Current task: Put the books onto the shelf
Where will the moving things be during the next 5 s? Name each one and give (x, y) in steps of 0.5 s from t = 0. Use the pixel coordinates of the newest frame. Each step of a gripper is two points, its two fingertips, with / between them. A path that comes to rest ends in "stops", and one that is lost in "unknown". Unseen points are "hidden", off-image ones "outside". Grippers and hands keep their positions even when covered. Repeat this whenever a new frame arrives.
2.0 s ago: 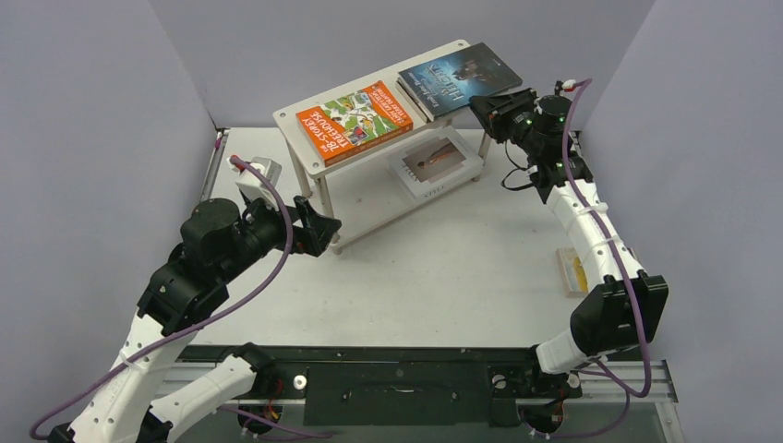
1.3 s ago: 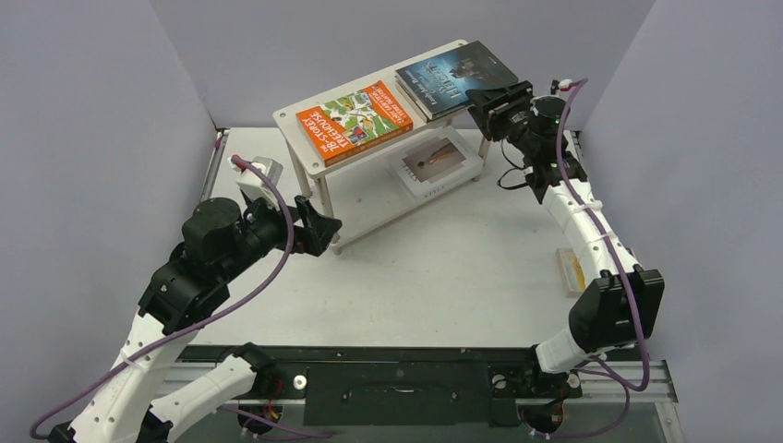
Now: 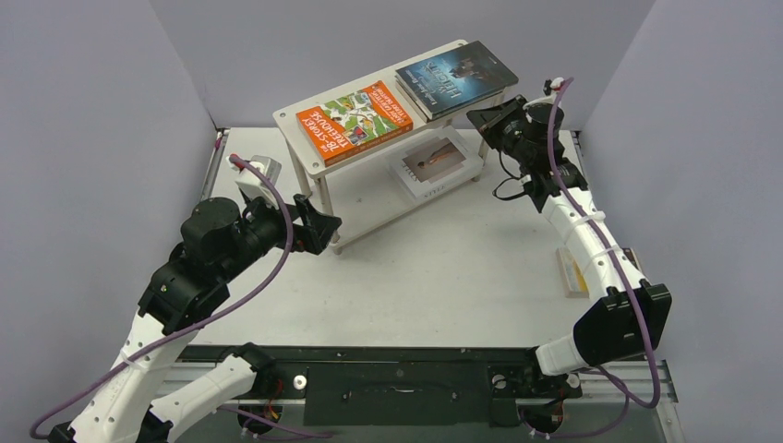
robot's left gripper: (303, 209)/(339, 218) (303, 209)/(339, 218) (302, 208)/(339, 218) (300, 207)/(337, 216) (300, 207)/(337, 216) (299, 207)/(336, 215) (297, 206)/(335, 214) (296, 207)/(334, 215) (300, 208)/(337, 218) (385, 239)/(415, 265) (391, 238)/(420, 265)
robot's right gripper: (469, 112)/(471, 114) (467, 107)/(468, 109) (461, 106)/(463, 108) (463, 106)/(464, 108) (507, 101)/(508, 104) (505, 96)/(506, 98) (505, 94)/(506, 96) (502, 90)/(503, 92) (523, 100)/(529, 110) (589, 216)/(602, 243) (585, 252)/(592, 275)

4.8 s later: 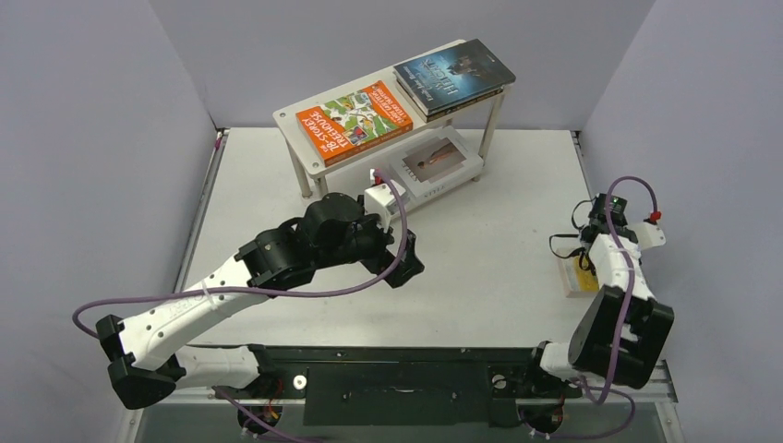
yellow paperback book: (595, 270) (596, 270) (597, 270) (598, 269) (593, 262) (589, 256) (560, 247) (527, 253) (493, 267) (472, 275) (469, 274)
robot's left gripper: (394, 240)/(423, 266) (389, 236)/(419, 262) (387, 235)/(418, 261) (379, 233)/(410, 259) (377, 238)/(408, 264) (369, 237)/(400, 263) (365, 237)/(396, 262) (362, 235)/(393, 258) (389, 256)/(416, 279) (422, 288)/(447, 306) (423, 286)/(449, 303)
robot's right gripper: (593, 243)/(602, 267) (584, 244)/(588, 264) (526, 224)/(531, 242) (567, 231)/(574, 256) (577, 272)/(581, 300) (572, 270)/(573, 280) (568, 263)/(568, 268) (487, 280)/(491, 284) (484, 283)/(509, 298) (493, 259)/(508, 273) (476, 247)/(492, 254)

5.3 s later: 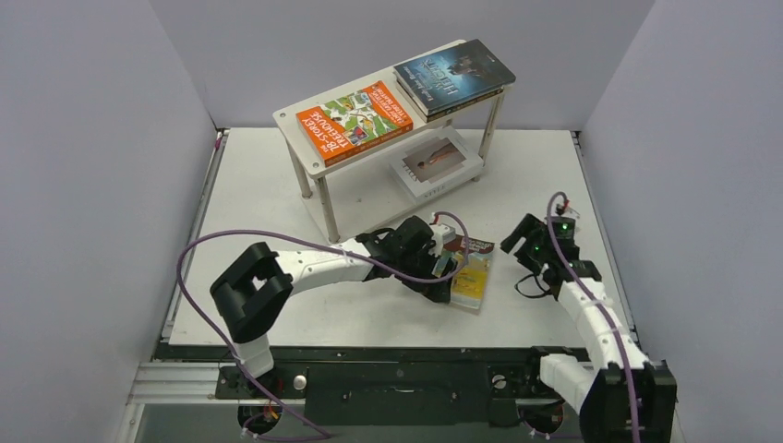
yellow paperback book: (466, 273) (479, 270) (477, 269) (464, 271) (460, 274) (459, 275) (456, 279) (450, 289) (444, 295) (441, 291) (439, 286)
robot's left gripper: (422, 285)/(449, 301) (459, 301)/(482, 319) (419, 267)/(443, 283) (391, 263)/(419, 280) (420, 262)/(446, 283) (456, 237)/(480, 262) (439, 262)/(460, 285) (419, 287)/(442, 304) (428, 291)/(431, 292) (424, 288)/(428, 289) (424, 284)/(428, 285)
robot's right gripper: (503, 243)/(526, 260) (531, 263)/(542, 278) (500, 243)/(503, 247) (444, 236)/(449, 238) (505, 261)/(521, 274) (507, 277)/(521, 292) (505, 291)/(519, 307) (471, 300)/(484, 315) (461, 289)/(471, 305) (453, 287)/(464, 303) (447, 287)/(455, 300)

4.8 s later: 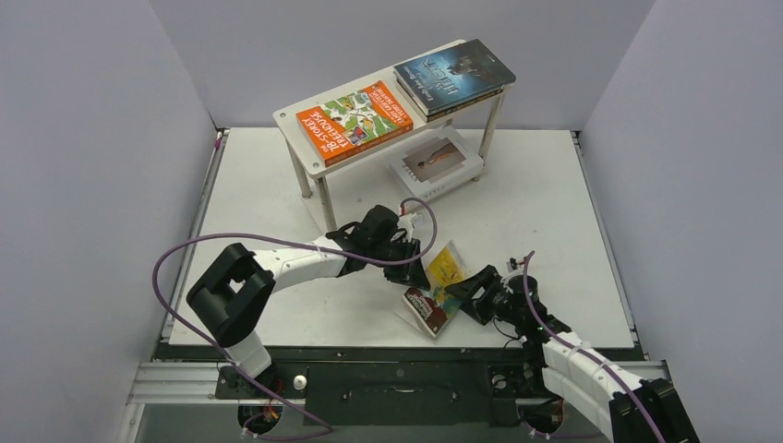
yellow paperback book: (438, 289) (441, 282) (441, 284) (445, 294) (448, 232) (408, 112) (360, 75) (350, 86) (360, 95) (359, 99) (352, 105)
robot's left gripper: (425, 286)/(429, 287) (422, 281)/(426, 282) (418, 281)/(430, 282) (408, 276)/(434, 289) (333, 191)/(364, 223) (293, 184)/(334, 203) (228, 187)/(270, 195) (228, 189)/(271, 194) (232, 191)/(276, 195) stops
robot's right gripper: (447, 288)/(456, 302) (451, 277)/(456, 285) (451, 284)/(453, 287) (454, 295)/(457, 299) (461, 232)/(466, 233) (426, 117)/(429, 118) (361, 82)/(365, 87) (362, 88)/(366, 95) (367, 97)/(370, 104) (364, 102)/(366, 109) (360, 109)/(362, 116)

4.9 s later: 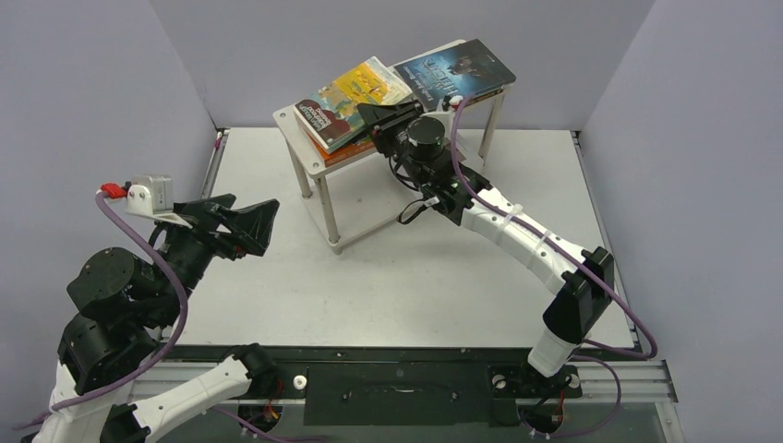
yellow paperback book: (352, 104) (350, 109) (353, 114) (354, 118) (355, 120) (355, 121) (355, 120) (358, 119) (360, 117) stops
robot's left gripper: (235, 193)/(278, 198) (235, 194)/(278, 199) (237, 194)/(280, 199) (239, 193)/(281, 198) (264, 190)/(309, 195) (298, 187)/(344, 192) (288, 170)/(334, 166) (287, 161)/(330, 155) (292, 158)/(335, 152) (286, 152)/(329, 147) (284, 153)/(327, 147)
robot's right gripper: (360, 107)/(363, 114) (355, 94)/(363, 120) (357, 98)/(366, 125) (357, 103)/(366, 130) (358, 108)/(367, 135) (358, 110)/(368, 137) (357, 110)/(367, 137) (355, 112)/(365, 138) (358, 118)/(367, 143) (365, 130)/(368, 137) (367, 127)/(370, 133)

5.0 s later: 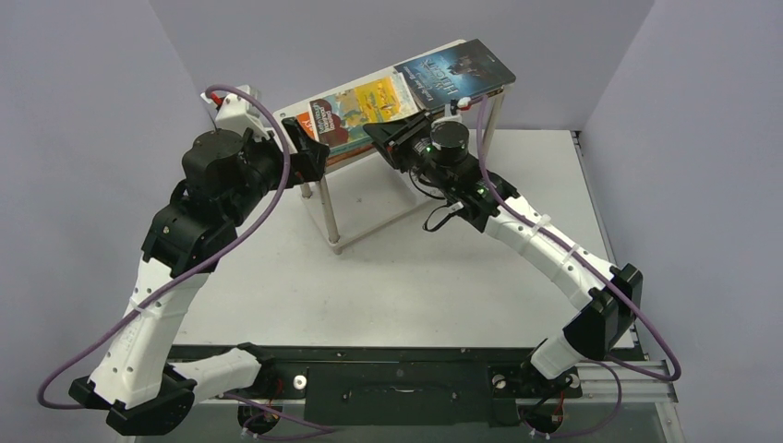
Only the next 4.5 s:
robot's right gripper: (368, 126)/(371, 133) (362, 119)/(366, 127) (356, 114)/(368, 134) (367, 135)/(381, 153) (422, 128)/(428, 131) (411, 135)/(414, 137) (404, 127)/(407, 128) stops

